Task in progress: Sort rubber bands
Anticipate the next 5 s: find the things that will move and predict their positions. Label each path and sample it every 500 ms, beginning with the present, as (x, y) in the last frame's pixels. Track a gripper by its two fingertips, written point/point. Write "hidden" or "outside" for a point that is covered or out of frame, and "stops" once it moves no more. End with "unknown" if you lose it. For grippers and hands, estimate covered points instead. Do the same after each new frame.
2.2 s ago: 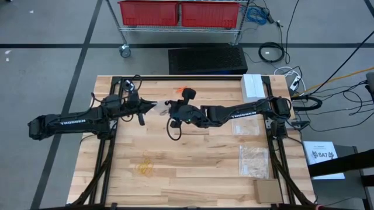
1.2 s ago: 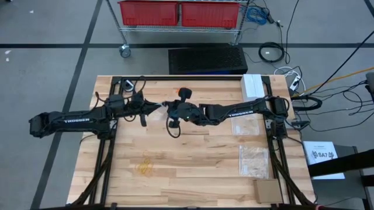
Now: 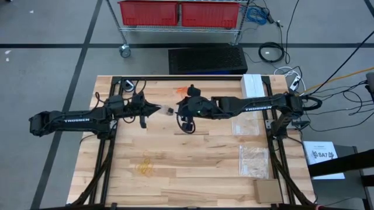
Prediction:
clear zip bag with black rubber bands: (167, 110) (168, 110) (169, 109) (174, 108) (174, 111) (173, 114) (173, 117) (174, 120) (175, 124) (171, 119) hidden
robot's left gripper: (161, 107)/(161, 107) (161, 107)/(161, 107) (161, 107)/(161, 107) (162, 108)/(162, 108) (165, 111)/(165, 111) (167, 113)/(167, 113) (166, 113)/(166, 113) (161, 112)/(161, 112) (166, 118)/(166, 118) (169, 113)/(169, 113) (156, 110)/(156, 110)
robot's right gripper: (176, 111)/(177, 104) (183, 115)/(185, 107) (181, 109)/(181, 108) (185, 105)/(185, 105) (186, 107)/(186, 107) (191, 105)/(191, 105) (201, 105)/(202, 102) (213, 116)/(214, 112) (213, 123)/(215, 120) (210, 126)/(212, 123) (210, 127)/(211, 124)

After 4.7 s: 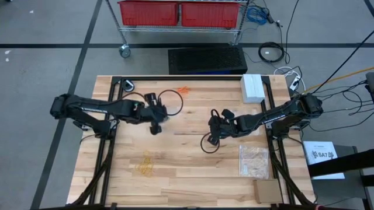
clear zip bag with black rubber bands: (168, 116) hidden hidden hidden (194, 129) (193, 130) (189, 128) (188, 127) (187, 126) stops
robot's left gripper: (162, 110)/(162, 110) (164, 115)/(164, 115) (191, 135)/(191, 138) (198, 135)/(196, 141) (198, 132)/(195, 137) (190, 120)/(188, 126) (167, 110)/(167, 116) (163, 106)/(163, 112) stops
robot's right gripper: (210, 127)/(212, 124) (210, 127)/(211, 124) (212, 135)/(213, 132) (212, 135)/(214, 133) (212, 123)/(212, 122) (210, 125)/(210, 125) (201, 118)/(201, 118) (197, 115)/(197, 115) (195, 119)/(196, 118) (192, 121)/(196, 118) (193, 116)/(193, 116)

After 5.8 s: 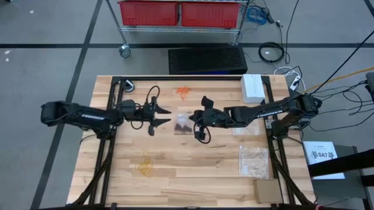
robot's left gripper: (172, 113)/(171, 120) (177, 118)/(176, 125) (177, 120)/(177, 123) (177, 121)/(177, 121) (177, 121)/(177, 121) (177, 121)/(177, 121) (177, 121)/(177, 121) (177, 120)/(177, 120) (176, 120)/(176, 120) (176, 119)/(176, 123) (176, 122)/(175, 128)
robot's right gripper: (189, 118)/(189, 118) (189, 121)/(189, 121) (189, 121)/(189, 121) (187, 120)/(188, 119) (179, 123)/(180, 117) (182, 121)/(182, 120) (184, 122)/(184, 122) (186, 123)/(186, 123) (190, 123)/(191, 122) (190, 124)/(190, 124) (189, 127)/(190, 122)

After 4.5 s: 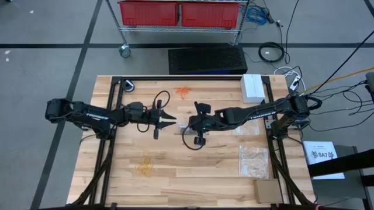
robot's right gripper: (190, 124)/(190, 124) (189, 127)/(190, 122) (182, 127)/(183, 120) (182, 127)/(183, 122) (181, 126)/(182, 122) (181, 124)/(181, 120) (181, 123)/(181, 123) (188, 123)/(188, 122) (199, 123)/(199, 123) (205, 125)/(205, 124) (208, 123)/(208, 122)

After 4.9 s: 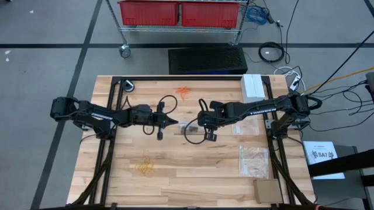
clear zip bag with black rubber bands: (190, 127) (189, 127) (189, 126) (188, 122) (187, 118) stops
empty clear zip bag: (245, 122) (245, 122) (245, 122) (245, 122) (245, 122) (246, 122) (246, 122) (247, 122) (247, 122) (244, 122) (229, 125)
robot's left gripper: (178, 122)/(178, 122) (177, 122)/(177, 122) (177, 122)/(177, 122) (176, 113)/(177, 117) (173, 110)/(174, 116) (172, 110)/(174, 117) (172, 110)/(174, 117) (172, 110)/(174, 116) (172, 110)/(174, 116) (172, 109)/(174, 116) (169, 107)/(170, 114)
robot's right gripper: (207, 123)/(208, 122) (211, 119)/(212, 115) (205, 120)/(206, 116) (204, 121)/(204, 116) (215, 121)/(217, 118) (232, 122)/(237, 119) (230, 121)/(233, 119) (233, 118)/(235, 117) (229, 120)/(233, 118) (232, 120)/(232, 120) (220, 122)/(220, 122)

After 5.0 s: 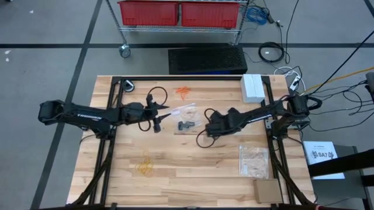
empty clear zip bag: (229, 125) (202, 130) (191, 129) (190, 129) (189, 129) (189, 130) (189, 130) (189, 130) (188, 129) (186, 128) (185, 128)
robot's left gripper: (169, 107)/(170, 114) (173, 117)/(173, 124) (179, 123)/(178, 130) (181, 124)/(180, 131) (181, 125)/(180, 129) (180, 129)/(180, 130) (180, 128)/(180, 131) (180, 130)/(180, 133) (180, 132)/(180, 132) stops
robot's right gripper: (220, 122)/(220, 122) (201, 128)/(201, 128) (195, 130)/(195, 130) (193, 132)/(193, 132) (193, 133)/(193, 133) (193, 133)/(193, 133) (193, 133)/(193, 133) (192, 133)/(192, 133) (191, 133)/(191, 133) (184, 130)/(185, 125) (181, 129)/(182, 125)

